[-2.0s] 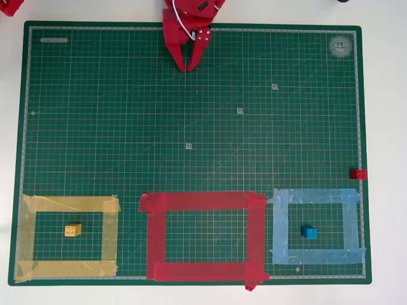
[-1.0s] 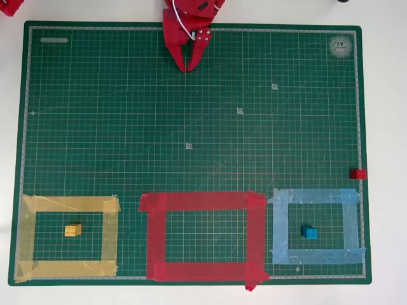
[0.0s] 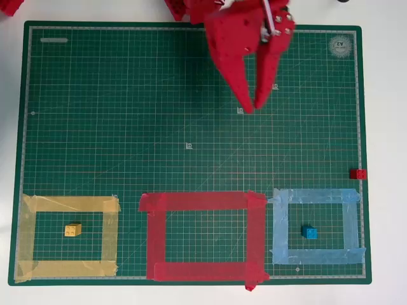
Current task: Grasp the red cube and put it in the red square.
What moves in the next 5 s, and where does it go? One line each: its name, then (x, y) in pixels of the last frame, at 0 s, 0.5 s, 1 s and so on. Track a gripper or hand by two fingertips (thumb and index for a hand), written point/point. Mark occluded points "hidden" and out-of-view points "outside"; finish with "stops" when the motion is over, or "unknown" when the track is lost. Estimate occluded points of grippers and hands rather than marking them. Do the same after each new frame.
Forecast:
hand on the right: outside (39, 90)/(81, 85) (57, 107)/(102, 101) (76, 126)/(123, 121) (78, 135)/(125, 128) (79, 143)/(127, 136) (89, 148)/(137, 141) (100, 154)/(147, 145) (101, 159)/(148, 149) (101, 164)/(147, 153) (97, 168)/(143, 158)
hand on the left: outside outside outside outside outside (0, 38)/(13, 17) (0, 43)/(20, 22) (0, 47)/(27, 26) (0, 50)/(30, 30) (0, 54)/(31, 34) (0, 57)/(31, 38)
gripper: (248, 111)/(250, 110) (341, 151)/(342, 150) (370, 148)/(376, 142) (379, 164)/(389, 156) (371, 174)/(379, 166) (349, 181)/(370, 165) (352, 187)/(373, 170) (359, 193)/(379, 177) (356, 188)/(375, 172) (358, 190)/(377, 174) (357, 194)/(376, 178)

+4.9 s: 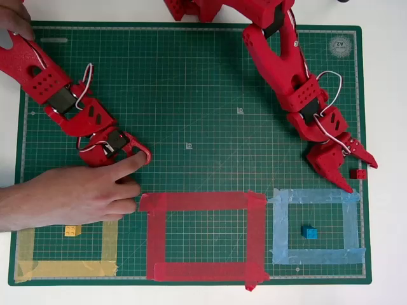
red cube: (359, 174) (351, 179) (344, 184) (337, 189) (343, 183) (335, 170) (267, 188) (251, 189) (235, 189) stops
hand on the right: (100, 167)/(146, 156) (88, 173)/(133, 164) (76, 178)/(120, 171) (64, 184)/(107, 179) (50, 158)/(98, 149) (3, 144)/(46, 141) outside outside (0, 177)/(8, 173) (0, 172)/(12, 168) (0, 170)/(16, 167)
hand on the left: (0, 57)/(32, 37) (0, 58)/(26, 38) (0, 59)/(19, 38) (0, 60)/(13, 38) outside outside outside outside outside outside outside
gripper: (356, 193)/(376, 177) (351, 199)/(371, 184) (352, 201)/(359, 195) (345, 206)/(348, 203) (346, 206)/(349, 203) (350, 190)/(354, 188) (269, 212)/(273, 211) (238, 222)/(243, 221) (231, 210)/(235, 209) (232, 205)/(236, 205) (236, 204)/(240, 203)

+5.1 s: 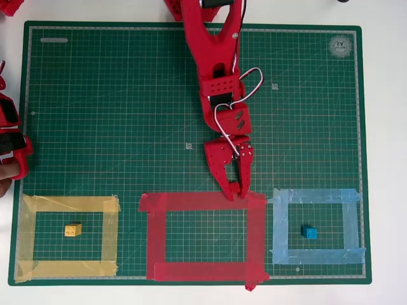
red cube: (234, 187) (234, 186) (234, 186) (234, 186) (234, 186) (234, 185) (235, 184) (235, 184) (233, 195) (229, 210) (221, 223)
hand on the right: (0, 170)/(17, 167) outside outside outside (0, 161)/(17, 154) (0, 162)/(18, 155) (0, 163)/(18, 156) (0, 163)/(18, 157) outside outside outside
gripper: (236, 203)/(241, 202) (237, 204)/(245, 202) (236, 196)/(248, 193) (227, 187)/(238, 185) (225, 184)/(236, 182) (227, 189)/(237, 186) (229, 189)/(239, 186) (232, 189)/(243, 187) (233, 191)/(239, 189) (238, 213)/(244, 212) (219, 228)/(225, 227)

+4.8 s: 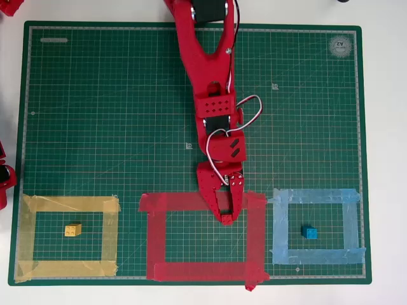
red cube: (227, 219) (211, 231) (211, 231) (211, 231) (210, 230) (210, 229) stops
gripper: (225, 223)/(231, 222) (208, 233)/(214, 233) (207, 234)/(213, 233) (207, 233)/(213, 233) (207, 233)/(213, 233) (207, 231)/(213, 231) (207, 231)/(213, 230) (206, 229)/(213, 228) (205, 220)/(220, 219) (199, 153)/(201, 153) (189, 108)/(191, 108)

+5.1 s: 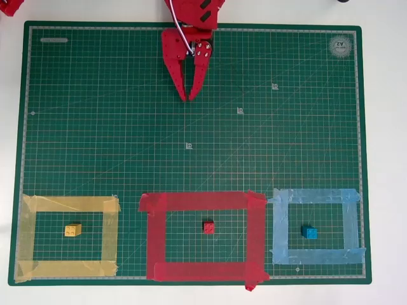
gripper: (187, 102)/(188, 102) (186, 78)/(187, 78) (186, 71)/(187, 72) stops

